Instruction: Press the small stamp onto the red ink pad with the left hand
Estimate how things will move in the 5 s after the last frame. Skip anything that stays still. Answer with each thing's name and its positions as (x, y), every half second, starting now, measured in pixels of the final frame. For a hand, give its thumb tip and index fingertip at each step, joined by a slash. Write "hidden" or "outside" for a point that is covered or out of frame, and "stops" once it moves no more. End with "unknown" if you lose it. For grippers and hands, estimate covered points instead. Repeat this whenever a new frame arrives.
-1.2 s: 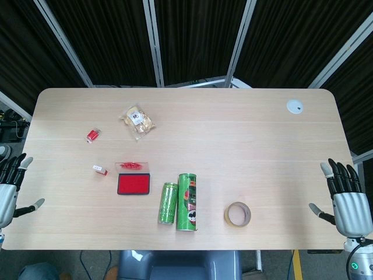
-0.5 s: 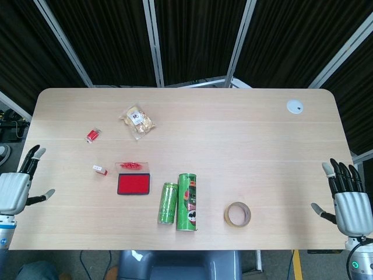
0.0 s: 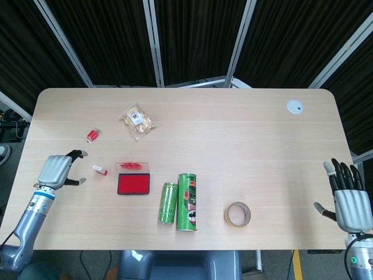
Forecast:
small white and red stamp: (100, 170) (100, 170) (100, 170) (100, 170) (101, 170) (101, 169) (104, 167) (119, 175) (132, 182) (134, 182) (135, 183)
left robot hand: (85, 180)/(87, 155) (94, 176)/(96, 161) (97, 173)/(100, 161) (97, 172)/(99, 163) (97, 171)/(99, 164) (98, 170)/(100, 165) (101, 169)/(102, 163) (117, 178)/(118, 171) (129, 184)/(131, 178) (132, 184)/(133, 178) (133, 185)/(134, 179)
right robot hand: (315, 203)/(325, 163) (317, 203)/(328, 162) (318, 202)/(330, 162) (320, 202)/(331, 161) (320, 202)/(332, 161) (320, 202)/(332, 161) (320, 202)/(333, 161) (321, 201)/(335, 160) (323, 201)/(338, 160) stops

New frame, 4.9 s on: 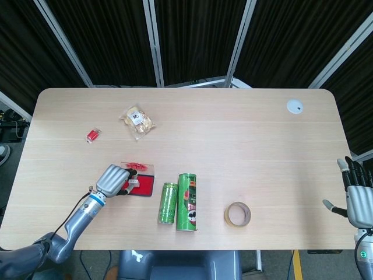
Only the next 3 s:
small white and red stamp: (135, 183) (135, 184) (117, 171) (103, 170) (107, 172) stops
left robot hand: (133, 185)/(134, 178) (132, 187)/(133, 180) (115, 174)/(115, 167) (101, 172)/(102, 166) (105, 174)/(106, 168) (104, 174)/(105, 167) (98, 170)/(102, 160)

